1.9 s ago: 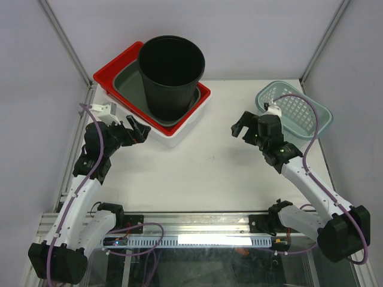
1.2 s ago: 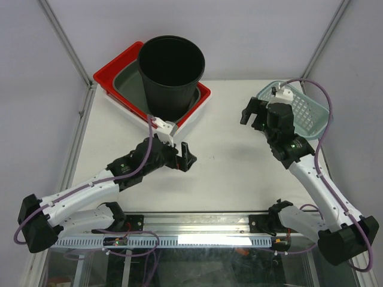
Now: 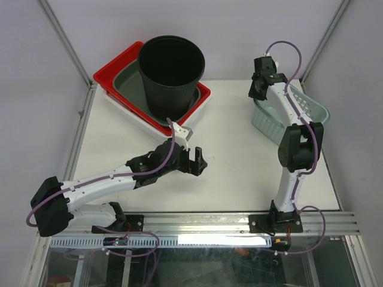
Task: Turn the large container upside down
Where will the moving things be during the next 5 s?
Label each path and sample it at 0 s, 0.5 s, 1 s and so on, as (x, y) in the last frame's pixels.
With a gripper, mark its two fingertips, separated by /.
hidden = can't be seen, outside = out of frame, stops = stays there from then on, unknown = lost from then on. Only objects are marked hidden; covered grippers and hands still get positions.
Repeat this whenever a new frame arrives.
teal perforated basket: (289, 115) (265, 100) (250, 85) (251, 90) (257, 101) (259, 109) (256, 112) (255, 112) (264, 115) (262, 117) (255, 114)
robot's left gripper: (188, 157)/(207, 164) (184, 155)/(203, 160) (186, 158)/(205, 163) (194, 152)/(213, 156) (223, 152)/(241, 158) (240, 147)/(259, 155) (232, 140)/(249, 144) (227, 131)/(245, 135) (225, 137)/(242, 145) (220, 144)/(237, 152) (215, 148)/(230, 157)
robot's right gripper: (253, 97)/(256, 98) (239, 81)/(241, 83) (254, 62)/(255, 64) (255, 59)/(256, 61) (266, 76)/(266, 79) (277, 84)/(277, 87) (274, 88)/(274, 91) (271, 94)/(270, 96) (277, 122)/(276, 123) (273, 135)/(272, 136) (266, 141)/(265, 142)

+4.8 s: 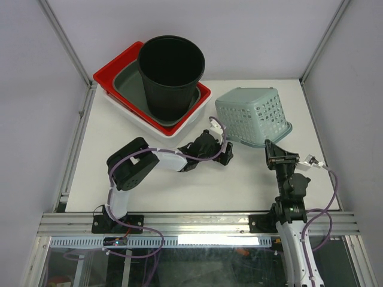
teal perforated basket: (253, 116) (260, 110) (286, 111) (294, 111) stops
large black bucket: (171, 78) (171, 78) (171, 78) (171, 78) (171, 78) (171, 78) (171, 78) (174, 70) (189, 56) (244, 92) (245, 107)
robot's left gripper: (216, 146)/(232, 155) (210, 155)/(225, 164) (193, 167)/(208, 174) (178, 157)/(195, 161) (166, 148)/(184, 150) (142, 129)/(163, 125) (142, 137)/(162, 132) (144, 137)/(164, 133) (144, 136)/(164, 131) (155, 118)/(174, 112) (171, 112)/(190, 106)
robot's right gripper: (266, 141)/(266, 142) (268, 137)/(268, 139) (272, 140)/(272, 144) (280, 134)/(281, 154) (270, 120)/(279, 136) (210, 76)/(231, 80) (194, 57)/(214, 60) (202, 65)/(203, 65) (228, 51)/(229, 51) (276, 96)/(277, 97) (274, 120)/(278, 121)

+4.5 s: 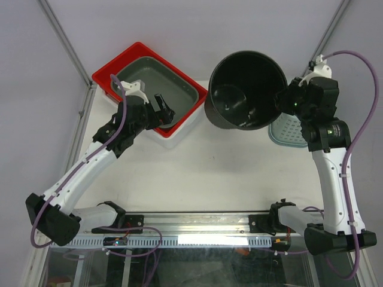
large black bucket: (244, 91) (245, 106) (245, 121) (245, 129) (244, 128) (238, 127) (241, 127) (237, 124) (218, 124) (200, 125) (201, 126)
dark grey tray: (155, 92) (153, 94) (151, 95) (144, 102) (135, 108) (134, 108) (128, 108) (118, 108) (112, 108) (105, 108) (105, 108)
red plastic bin: (150, 90) (149, 92) (148, 93) (141, 99) (134, 105) (133, 105) (128, 104) (117, 103) (111, 103) (105, 103) (105, 103)
white plastic tub: (154, 105) (153, 107) (151, 108) (146, 113) (139, 118) (139, 119) (133, 119) (122, 118) (117, 119) (111, 119) (110, 119)
robot's left gripper: (154, 118)/(174, 112) (171, 112)/(190, 106) (157, 115)/(176, 109) (118, 117)/(135, 105) (114, 105)/(133, 95) (173, 98)/(193, 95) (178, 104)/(197, 100) (147, 99)/(166, 91) (142, 92)/(162, 85) (142, 95)/(162, 89) (155, 116)/(174, 111)
robot's right gripper: (277, 95)/(278, 96) (275, 120)/(278, 121) (269, 109)/(294, 115) (211, 126)/(230, 115) (222, 127)/(223, 127) (229, 118)/(230, 118) (233, 129)/(234, 128) (242, 104)/(243, 104) (229, 90)/(229, 90) (223, 106)/(223, 107) (231, 112)/(231, 112)

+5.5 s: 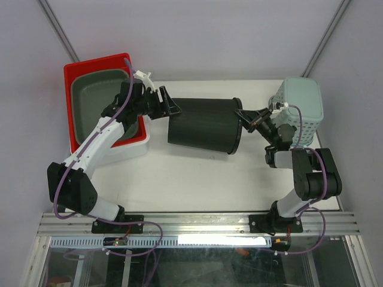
large black bucket: (205, 125) (204, 118) (204, 116) (213, 115) (226, 114) (245, 88) (249, 83) (250, 82) (254, 79) stops
robot's left gripper: (171, 113)/(181, 110) (176, 96)/(179, 95) (181, 92)/(183, 91) (190, 91)/(193, 90) (208, 104)/(212, 104) (210, 102)/(216, 103) (181, 102)/(200, 103) (135, 104)/(158, 100) (122, 115)/(144, 107) (123, 117)/(140, 111) (118, 123)/(138, 119)
robot's right gripper: (234, 110)/(234, 110) (235, 109)/(234, 110) (230, 116)/(227, 125) (234, 127)/(235, 140) (237, 149)/(242, 163) (238, 150)/(245, 164) (224, 129)/(238, 135) (202, 106)/(221, 106) (219, 97)/(237, 97) (207, 117)/(226, 115) (223, 127)/(243, 128)

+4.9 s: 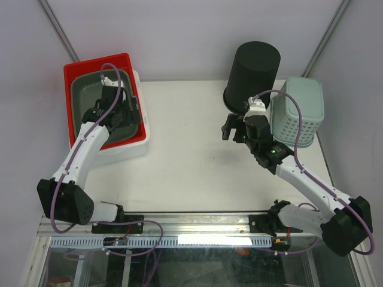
dark grey tray: (105, 108) (105, 108) (105, 108) (104, 104) (120, 95) (177, 101) (217, 146) (227, 158) (248, 171) (268, 176) (274, 178)
robot's left gripper: (120, 123)/(138, 119) (119, 131)/(140, 130) (121, 130)/(139, 131) (135, 128)/(137, 129) (130, 85)/(132, 85) (179, 86)/(180, 87) (193, 108)/(194, 108) (194, 127)/(195, 127) (216, 142)/(217, 141) (239, 143)/(239, 143) (232, 147)/(246, 145)
robot's right gripper: (223, 128)/(243, 128) (222, 128)/(242, 129) (222, 130)/(242, 131) (221, 130)/(241, 132) (226, 126)/(245, 129) (249, 122)/(270, 128) (267, 116)/(290, 124) (262, 119)/(285, 125) (260, 120)/(284, 125) (261, 122)/(285, 128) (260, 123)/(283, 129)

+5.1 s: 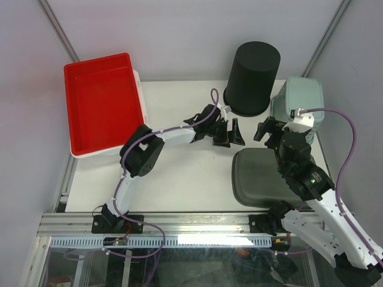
dark grey tray: (274, 179) (274, 179) (274, 179) (287, 179) stops
red plastic bin: (105, 103) (105, 103) (105, 103) (105, 103) (105, 101) (107, 93) (136, 71) (168, 89) (177, 85) (186, 80) (213, 77)
robot's left gripper: (230, 145)/(244, 143) (168, 97)/(187, 93) (125, 105)/(146, 98) (126, 115)/(146, 110) (135, 113)/(141, 111) (131, 93)/(134, 92) (148, 66)/(151, 65) (178, 83)/(180, 82) (189, 80)/(191, 79) (190, 74)/(192, 73) (204, 74)/(205, 72)
robot's right gripper: (260, 123)/(283, 129) (235, 132)/(257, 134) (206, 163)/(227, 162) (222, 161)/(242, 163) (216, 153)/(236, 155) (215, 152)/(236, 154) (226, 136)/(247, 141) (259, 123)/(281, 132) (264, 122)/(287, 132) (273, 122)/(296, 133) (284, 120)/(306, 133)

